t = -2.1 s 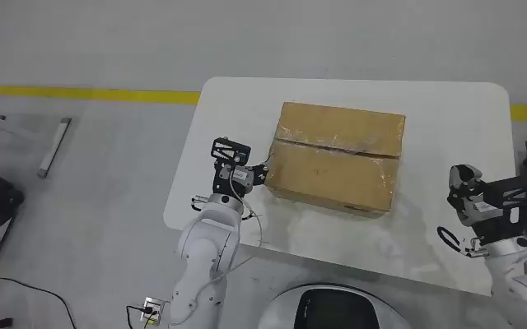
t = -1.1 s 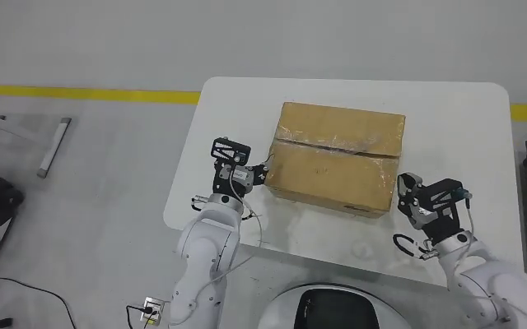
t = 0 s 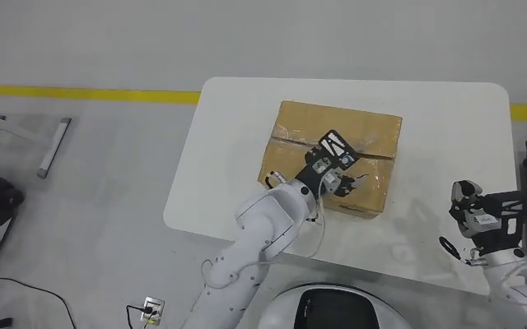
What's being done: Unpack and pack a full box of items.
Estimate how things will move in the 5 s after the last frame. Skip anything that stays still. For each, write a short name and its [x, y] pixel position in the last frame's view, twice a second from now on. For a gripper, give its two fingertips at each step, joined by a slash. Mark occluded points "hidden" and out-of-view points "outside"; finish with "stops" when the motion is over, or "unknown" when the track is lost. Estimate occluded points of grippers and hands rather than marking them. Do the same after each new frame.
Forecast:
strip of clear packing tape: [325, 146] [321, 146] [296, 137] [269, 131] [241, 124] [223, 121] [233, 137] [245, 148] [248, 147] stops
robot's left gripper: [324, 134]/[368, 181] [324, 122]/[362, 162] [322, 120]/[323, 121] [250, 89]/[250, 89] [195, 94]/[196, 94] [134, 108]/[191, 107] [107, 118]/[170, 110] [159, 108]/[221, 114] [271, 113]/[319, 145] [284, 111]/[324, 145] [300, 113]/[316, 127]
robot's right gripper: [453, 182]/[454, 182] [460, 188]/[460, 188] [454, 178]/[454, 178] [417, 158]/[418, 158] [382, 166]/[382, 166] [384, 167]/[384, 167] [385, 165]/[385, 165] [422, 156]/[423, 156] [458, 168]/[459, 168] [470, 173]/[470, 173] [466, 174]/[466, 174]

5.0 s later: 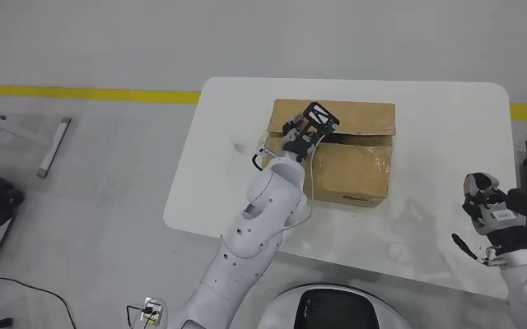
brown cardboard box: [329, 152] [341, 177] [348, 173] [350, 161] [350, 161] [346, 160] [337, 155] stops
strip of clear packing tape: [249, 146] [255, 155] [259, 159] [259, 159] [259, 159] [259, 159] hidden hidden hidden hidden hidden
robot's left gripper: [300, 113]/[316, 127] [317, 137]/[323, 142] [296, 86]/[341, 121] [302, 70]/[343, 105] [287, 68]/[335, 100] [216, 105]/[275, 121] [201, 115]/[260, 127] [209, 118]/[267, 130] [212, 121]/[269, 134] stops
robot's right gripper: [466, 174]/[466, 174] [469, 176]/[470, 176] [482, 176]/[482, 176] [484, 184]/[484, 184] [441, 172]/[442, 172] [406, 152]/[407, 152] [418, 145]/[438, 136] [396, 209]/[434, 164] [372, 210]/[401, 172] [392, 194]/[399, 184] [375, 192]/[406, 161]

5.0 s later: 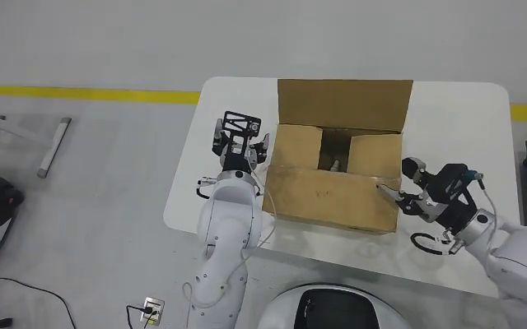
brown cardboard box: [337, 155] [338, 156] [338, 154] [338, 152] [338, 151] [339, 151] [339, 154] [340, 161] [341, 167] [338, 172] [332, 173]
robot's left gripper: [213, 124]/[270, 138] [213, 124]/[270, 137] [215, 122]/[272, 136] [227, 114]/[286, 133] [263, 128]/[313, 164] [274, 136]/[317, 179] [291, 150]/[329, 203] [276, 143]/[316, 191] [284, 141]/[323, 186] [288, 142]/[318, 184] [260, 125]/[296, 165]
robot's right gripper: [375, 192]/[406, 161] [382, 195]/[395, 177] [395, 198]/[397, 193] [404, 196]/[405, 196] [409, 202]/[409, 201] [449, 180]/[467, 160] [395, 195]/[395, 194] [382, 231]/[382, 231] [453, 173]/[454, 173] [433, 173]/[434, 173] [434, 159]/[436, 158]

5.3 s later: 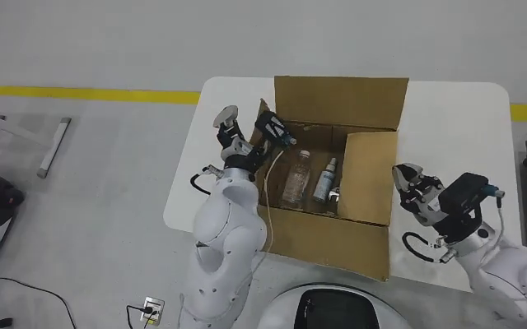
brown cardboard box: [329, 174] [326, 174] [325, 174] [326, 174] [326, 174] [327, 174] [330, 174] [337, 174] [343, 175] [350, 175] [352, 175]
robot's left gripper: [222, 107]/[264, 145] [198, 116]/[236, 148] [234, 97]/[287, 129] [314, 148]/[363, 176] [326, 158]/[374, 165] [332, 175]/[378, 176] [352, 174]/[394, 169] [401, 172]/[462, 201] [411, 193]/[471, 226] [404, 194]/[463, 225] [354, 160]/[410, 181]
robot's right gripper: [390, 168]/[391, 167] [370, 176]/[371, 176] [433, 153]/[434, 152] [455, 169]/[458, 169] [436, 175]/[443, 173] [409, 184]/[415, 182] [424, 176]/[461, 168] [489, 167]/[509, 170] [494, 168]/[502, 177] [464, 171]/[467, 172] [462, 174]/[462, 174]

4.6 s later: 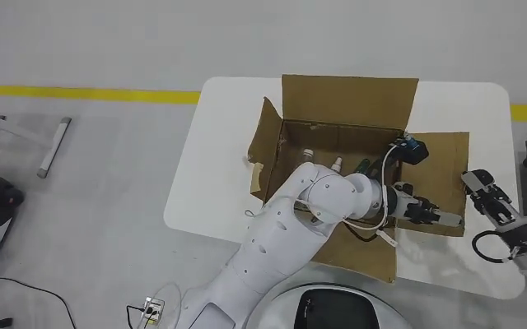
brown cardboard box: [351, 175] [352, 175] [353, 175] [358, 175] [365, 174] [373, 174] [385, 174] stops
strip of clear packing tape: [249, 162] [249, 162] [249, 162] [251, 163] [254, 164] [256, 165] hidden [270, 175] stops
clear plastic water bottle: [301, 179] [300, 179] [300, 179] [307, 176] [318, 172] [330, 167] [313, 134] [249, 112] [233, 155] [242, 174] [250, 189]
small white spray bottle: [332, 179] [332, 179] [332, 179] [336, 180] [343, 180] [349, 181] [359, 181] stops
green-handled adjustable wrench: [352, 180] [352, 180] [353, 180] [357, 180] [363, 179] [369, 179] [380, 178] stops
round metal flange: hidden [360, 198] [360, 198] [364, 198] [372, 197] [379, 196] [390, 196] stops
robot's left gripper: [404, 195]/[463, 225] [323, 156]/[377, 173] [288, 166]/[334, 186] [281, 168]/[326, 185] [292, 172]/[312, 179] [315, 163]/[337, 172] [299, 127]/[326, 135] [236, 106]/[265, 108] [219, 154]/[243, 155] [234, 185]/[255, 186] [224, 183]/[267, 187]
robot's right gripper: [461, 172]/[464, 173] [463, 174]/[463, 174] [464, 175]/[464, 175] [463, 175]/[463, 175] [463, 171]/[463, 171] [485, 159]/[485, 159] [507, 156]/[508, 156] outside outside [404, 172]/[444, 148] [408, 167]/[409, 166]

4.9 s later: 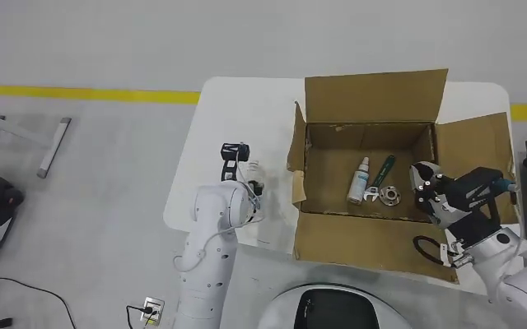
small white spray bottle: [359, 181] [359, 181] [359, 181] [359, 181] [359, 181] [359, 181] [368, 169] [453, 161] hidden hidden [476, 242]
robot's left gripper: [227, 183]/[265, 187] [221, 173]/[269, 178] [232, 171]/[279, 172] stops
robot's right gripper: [408, 167]/[408, 166] [385, 174]/[385, 174] [369, 168]/[370, 168] [373, 171]/[375, 171] [350, 172]/[377, 174] [341, 177]/[375, 177] [355, 172]/[363, 172] [445, 135]/[455, 137] outside [485, 226]/[496, 226] [454, 229]/[500, 232]

